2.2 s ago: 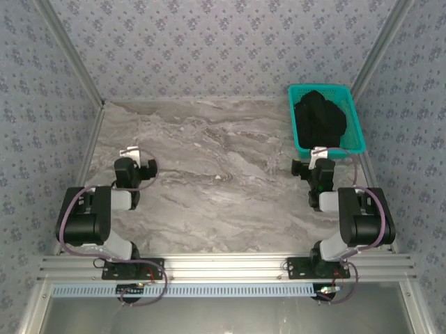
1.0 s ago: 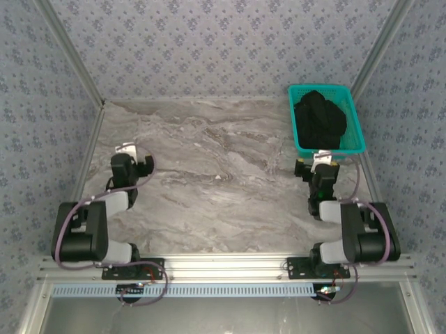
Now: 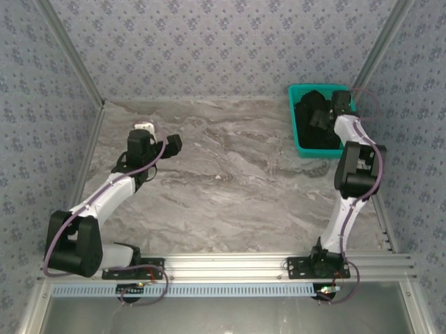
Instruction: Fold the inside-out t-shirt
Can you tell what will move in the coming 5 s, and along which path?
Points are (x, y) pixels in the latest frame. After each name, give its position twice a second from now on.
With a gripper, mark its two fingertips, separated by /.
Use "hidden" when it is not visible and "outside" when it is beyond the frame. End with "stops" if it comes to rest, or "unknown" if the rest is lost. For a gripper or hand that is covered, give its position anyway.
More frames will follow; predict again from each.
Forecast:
black t-shirt: (319, 122) (318, 116) (290, 106) (236, 115) (208, 138) (208, 138) (210, 124) (200, 126) (206, 134) (216, 152) (215, 163)
robot's left gripper: (154, 143)/(176, 138) (151, 146)/(173, 141) (145, 149)/(167, 142) (131, 152)/(154, 144) (144, 166)/(166, 160) (164, 175)/(177, 171) (173, 153)/(173, 153) (137, 78)/(137, 78) (161, 53)/(161, 53) (186, 88)/(200, 88) (157, 151)/(171, 146)
robot's right gripper: (317, 122)/(339, 130) (321, 119)/(322, 120) (294, 50)/(296, 50) (230, 83)/(232, 82) (239, 143)/(260, 142) (219, 167)/(233, 166) (242, 136)/(242, 136) (275, 61)/(275, 60) (297, 49)/(298, 49) (266, 100)/(282, 100) (235, 163)/(250, 161)

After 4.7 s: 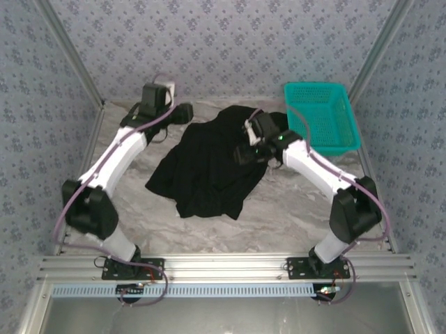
black t-shirt: (215, 163) (215, 163) (215, 163) (223, 176) (224, 175) (224, 175) (224, 175) (221, 176) stops
robot's left gripper: (173, 111)/(189, 109) (159, 153)/(173, 149) (167, 154)/(180, 151) (167, 153)/(181, 150) (179, 151)/(191, 148) (181, 151)/(191, 149) (190, 152)/(190, 152) (177, 151)/(177, 151) stops
robot's right gripper: (241, 155)/(257, 152) (238, 130)/(252, 131) (240, 160)/(247, 160) (241, 153)/(255, 153) (255, 120)/(269, 121) (251, 124)/(263, 126) (252, 123)/(266, 123) (251, 120)/(264, 118) (249, 125)/(261, 118) (255, 147)/(266, 141) (252, 126)/(263, 122)

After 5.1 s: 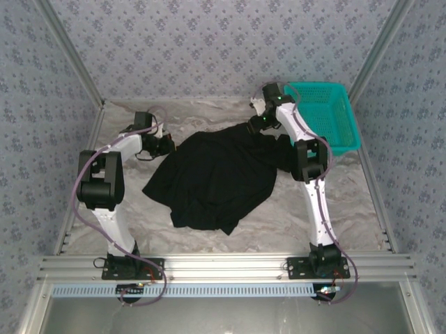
black t-shirt: (218, 177) (218, 177) (215, 161) (207, 128) (212, 137) (215, 150) (214, 167) (213, 180) (215, 177) (224, 167) (224, 167)
robot's left gripper: (174, 149)/(174, 149) (174, 149)/(174, 149) (160, 131)/(160, 131) (125, 94)/(125, 94) (54, 78)/(54, 78) (128, 62)/(128, 62) (148, 112)/(161, 110) (172, 143)/(185, 140) (180, 176)/(194, 174) (212, 185)/(224, 192) (239, 209)/(244, 224)
robot's right gripper: (252, 129)/(262, 126) (253, 136)/(257, 134) (259, 115)/(259, 115) (283, 74)/(283, 74) (355, 71)/(356, 70) (301, 40)/(302, 40) (252, 105)/(262, 100) (244, 161)/(257, 158) (258, 154)/(269, 154) (264, 128)/(275, 130) (264, 135)/(276, 137)

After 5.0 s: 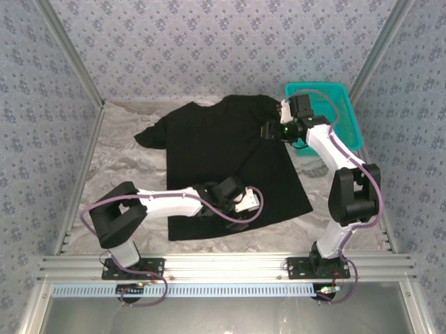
robot's left gripper: (240, 208)/(245, 222) (237, 210)/(242, 225) (237, 210)/(239, 217) (236, 209)/(239, 215) (235, 205)/(238, 213) (234, 205)/(237, 211) (236, 205)/(237, 208) (235, 208)/(237, 213) (236, 210)/(236, 210) (223, 173)/(223, 173) (223, 157)/(223, 157)
robot's right gripper: (264, 133)/(276, 135) (265, 141)/(276, 143) (265, 142)/(276, 144) (265, 143)/(276, 145) (265, 143)/(276, 146) (265, 144)/(276, 146) (265, 144)/(276, 146) (265, 144)/(276, 146) (265, 144)/(276, 146) (254, 166)/(265, 163) (222, 203)/(227, 198)

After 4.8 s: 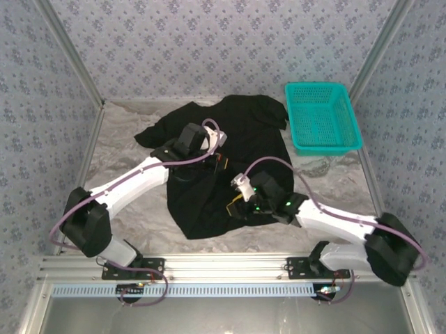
black t-shirt: (223, 162) (222, 160) (221, 158) (220, 156) (218, 154) (217, 152) (218, 151) (220, 150) (224, 150) stops
robot's left gripper: (225, 162)/(225, 162) (221, 150)/(221, 150) (222, 146)/(222, 146) (222, 142)/(222, 142) (222, 150)/(222, 150) (219, 150)/(219, 150) (244, 162)/(244, 162) (271, 186)/(271, 186) (275, 184)/(275, 184) (272, 181)/(272, 181) (264, 173)/(264, 173)
robot's right gripper: (229, 206)/(235, 201) (219, 191)/(224, 187) (214, 170)/(219, 167) (209, 178)/(213, 175) (218, 163)/(223, 161) (221, 168)/(226, 166) (212, 152)/(218, 150) (221, 162)/(231, 160) (215, 142)/(227, 141) (216, 139)/(231, 139) (221, 150)/(237, 149)

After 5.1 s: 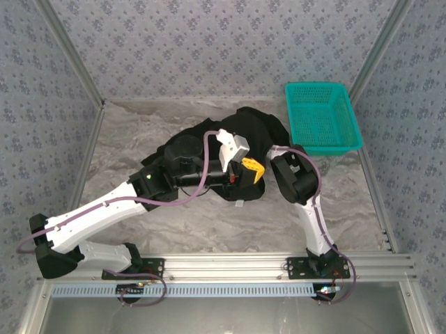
black t-shirt: (226, 151) (226, 152) (218, 151) (220, 146) (216, 144) (208, 160) (209, 160) (223, 150) (234, 168) (237, 174) (219, 160)
robot's left gripper: (263, 170)/(263, 170) (236, 140)/(236, 140) (153, 108)/(153, 108) (155, 116)/(155, 116) (149, 111)/(149, 111) (147, 130)/(148, 130) (160, 145)/(177, 142) (201, 170)/(216, 171) (194, 138)/(208, 139) (230, 158)/(236, 158) (178, 116)/(178, 116)
robot's right gripper: (222, 152)/(237, 151) (230, 158)/(231, 158) (240, 169)/(240, 169) (227, 150)/(227, 150) (213, 154)/(213, 154) (214, 166)/(214, 166) (213, 130)/(213, 130) (223, 93)/(223, 92) (240, 113)/(240, 113) (248, 131)/(248, 131) (266, 102)/(266, 102)

